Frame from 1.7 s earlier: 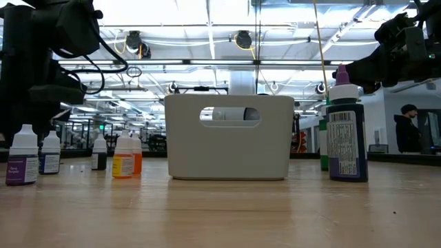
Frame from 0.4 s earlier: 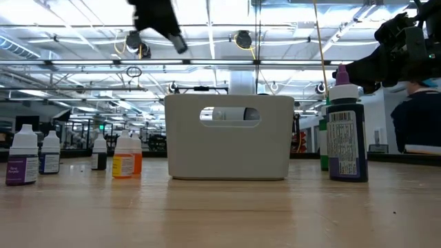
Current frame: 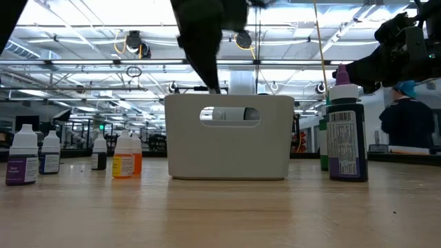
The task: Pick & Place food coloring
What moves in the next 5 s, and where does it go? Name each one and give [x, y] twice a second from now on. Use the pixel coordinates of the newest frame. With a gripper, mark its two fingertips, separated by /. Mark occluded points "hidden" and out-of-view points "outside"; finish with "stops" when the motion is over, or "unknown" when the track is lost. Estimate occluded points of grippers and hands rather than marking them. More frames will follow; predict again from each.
small dark food coloring bottle: [214, 93] [221, 123] hidden hidden hidden hidden hidden hidden hidden hidden hidden
robot's left gripper: [218, 89]/[218, 88] [219, 120]/[220, 120] [223, 128]/[224, 128] [224, 133]/[225, 133] [221, 136]/[222, 136] [221, 148]/[222, 148] [220, 150]/[224, 150] [217, 114]/[223, 110] [107, 95]/[107, 98] [9, 94]/[19, 94] outside

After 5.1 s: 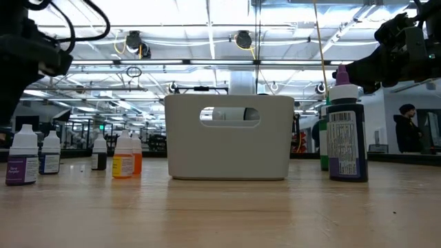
small dark food coloring bottle: hidden hidden hidden hidden hidden [66, 109] [171, 65] hidden hidden hidden hidden
robot's left gripper: outside outside outside outside outside [90, 83]/[93, 79] [187, 71]/[189, 68] [203, 121]/[205, 121] [189, 136]/[190, 137] [197, 138]/[199, 138] [195, 150]/[198, 151]

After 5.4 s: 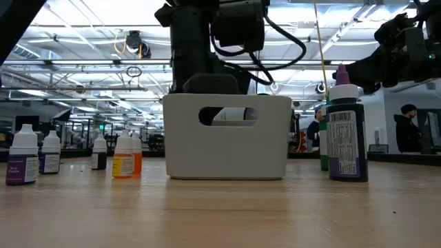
robot's left gripper: [195, 155]/[199, 156] [198, 140]/[205, 140] [164, 90]/[172, 91] [109, 115]/[113, 121] [105, 122]/[111, 124] [102, 140]/[108, 140] [104, 139]/[111, 140] [93, 155]/[101, 158] [96, 156]/[104, 157] stops

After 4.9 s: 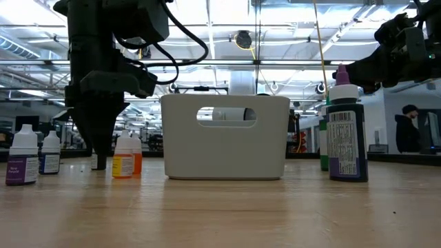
small black food coloring bottle: [99, 153] [99, 153] [99, 153] [110, 139] [152, 94] [219, 72] hidden hidden hidden hidden hidden
robot's left gripper: [98, 155]/[104, 157] [102, 150]/[107, 151] [100, 150]/[105, 152] [102, 151]/[104, 151] [158, 86]/[160, 84] [231, 80]/[233, 77] [240, 127]/[242, 126] [242, 145]/[244, 145] [238, 149]/[240, 150] [237, 152]/[242, 153] [235, 154]/[243, 155]

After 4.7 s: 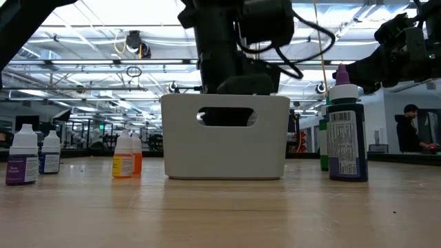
robot's left gripper: [233, 155]/[241, 157] [235, 153]/[243, 155] [247, 144]/[255, 144] [243, 122]/[249, 121] [176, 85]/[177, 90] [140, 70]/[139, 70] [106, 113]/[105, 108] [126, 129]/[130, 126] [135, 138]/[139, 136] [135, 153]/[138, 153] [137, 158]/[138, 158]

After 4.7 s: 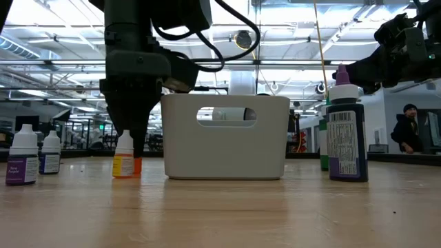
small orange food coloring bottle: [134, 154] [134, 154] [134, 154] [134, 154] [134, 154] [134, 154] [134, 154] [134, 154] [134, 154] [143, 154] [152, 154]
robot's left gripper: [136, 158]/[139, 158] [138, 158]/[139, 158] [134, 157]/[133, 157] [140, 150]/[140, 150] [140, 150]/[140, 150] [137, 150]/[138, 150] [131, 150]/[131, 150] [131, 150]/[131, 151] [137, 150]/[138, 150] [127, 160]/[127, 160] [128, 162]/[128, 162]

